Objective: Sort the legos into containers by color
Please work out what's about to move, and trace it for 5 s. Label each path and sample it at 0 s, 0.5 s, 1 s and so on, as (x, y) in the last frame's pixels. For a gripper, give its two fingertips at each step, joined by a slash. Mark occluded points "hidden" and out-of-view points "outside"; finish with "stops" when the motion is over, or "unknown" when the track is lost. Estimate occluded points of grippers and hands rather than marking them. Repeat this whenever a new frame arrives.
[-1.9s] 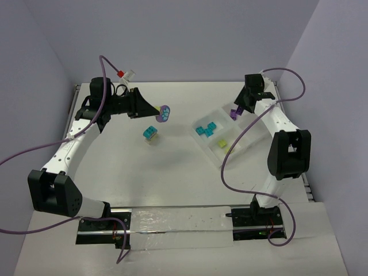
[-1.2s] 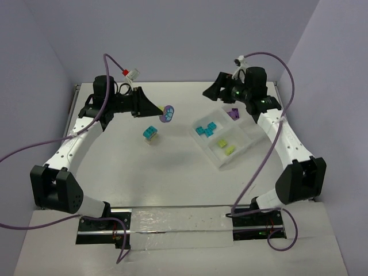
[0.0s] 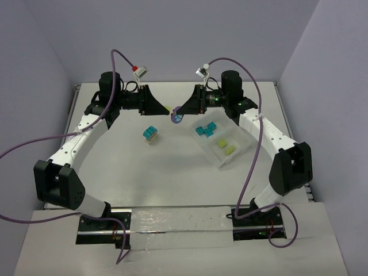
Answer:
purple oval printed brick: (177, 115) (225, 104) (240, 106) (243, 110) stops
small lime brick: (168, 109) (177, 112) (205, 126) hidden (221, 154) stops
teal oval printed brick: (150, 133) (150, 133) (150, 133) (150, 133) hidden (150, 133) (150, 133) (150, 133) (150, 133) (156, 124) (168, 107)
long lime brick: (152, 138) (152, 138) (152, 138) (152, 138) hidden (152, 138) (152, 138) (152, 138) (152, 138) (159, 129) (175, 108)
small white brick: (150, 143) (150, 143) (150, 143) (150, 143) hidden (150, 143) (150, 143) (150, 143) (151, 143) (160, 134) (177, 114)
robot's left gripper: (168, 112)/(169, 111) (181, 117)/(183, 117) (206, 131)/(210, 131) (216, 133)/(221, 134) (213, 138)/(228, 141) (177, 123)/(195, 128) (142, 127)/(161, 132) (141, 128)/(157, 132) (147, 131)/(155, 132) (149, 132)/(155, 134) (162, 105)/(167, 104)
robot's right gripper: (178, 111)/(179, 111) (234, 101)/(239, 104) (236, 102)/(249, 109) (243, 93)/(258, 102) (256, 88)/(272, 99) (256, 88)/(272, 99) (253, 88)/(269, 99) (252, 88)/(268, 99) (252, 89)/(268, 99) (251, 89)/(266, 100) (231, 91)/(245, 96)

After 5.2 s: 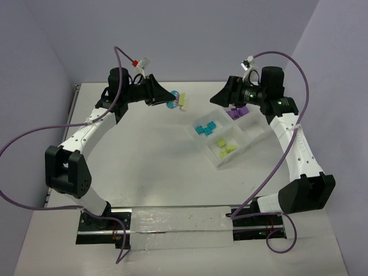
teal oval printed brick: (173, 99) (176, 100) (176, 101) (174, 103) (171, 106) (178, 111) (182, 116) (180, 120) (179, 121) (183, 120) (193, 116)
long lime brick: (182, 99) (185, 100) (185, 101) (183, 103) (180, 105) (186, 112) (189, 118) (187, 122) (186, 123) (189, 123) (200, 119)
small white brick: (185, 106) (188, 107) (188, 109) (191, 110) (223, 111) (250, 119) (260, 126) (257, 129) (256, 132) stops
robot's left gripper: (173, 98)/(175, 97) (177, 97)/(177, 96) (177, 100)/(178, 98) (174, 102)/(175, 101) (171, 106)/(172, 104) (179, 106)/(182, 105) (183, 115)/(187, 115) (178, 120)/(182, 120) (177, 120)/(181, 120) (182, 119)/(187, 119) (196, 113)/(200, 113)
robot's right gripper: (211, 100)/(222, 100) (194, 111)/(199, 110) (186, 107)/(189, 107) (191, 107)/(193, 108) (220, 108)/(224, 111) (260, 118)/(266, 122) (260, 121)/(265, 126) (256, 128)/(261, 132) (253, 127)/(258, 131) (251, 120)/(262, 129) (242, 104)/(252, 111)

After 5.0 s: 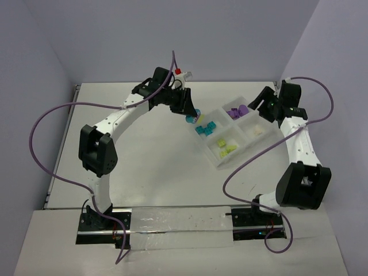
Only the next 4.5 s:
teal oval printed brick: (193, 116) (197, 112) (201, 109) (202, 109) (204, 113) (205, 118) (204, 119) (208, 120) (212, 123) (213, 124)
long lime brick: (200, 119) (205, 114) (210, 110) (212, 112) (216, 120) (224, 130) (231, 140) (231, 145) stops
robot's left gripper: (193, 115)/(197, 115) (202, 111)/(205, 111) (203, 109)/(204, 108) (203, 108)/(204, 107) (205, 110)/(206, 110) (205, 119)/(208, 118) (202, 121)/(206, 120) (204, 112)/(214, 108) (197, 110)/(210, 107) (166, 86)/(181, 86)
robot's right gripper: (248, 106)/(259, 114) (209, 115)/(218, 116) (207, 114)/(209, 115) (209, 113)/(210, 114) (215, 122)/(215, 122) (225, 129)/(225, 129) (228, 134)/(234, 136) (233, 127)/(244, 133) (240, 120)/(255, 127) (247, 111)/(263, 119)

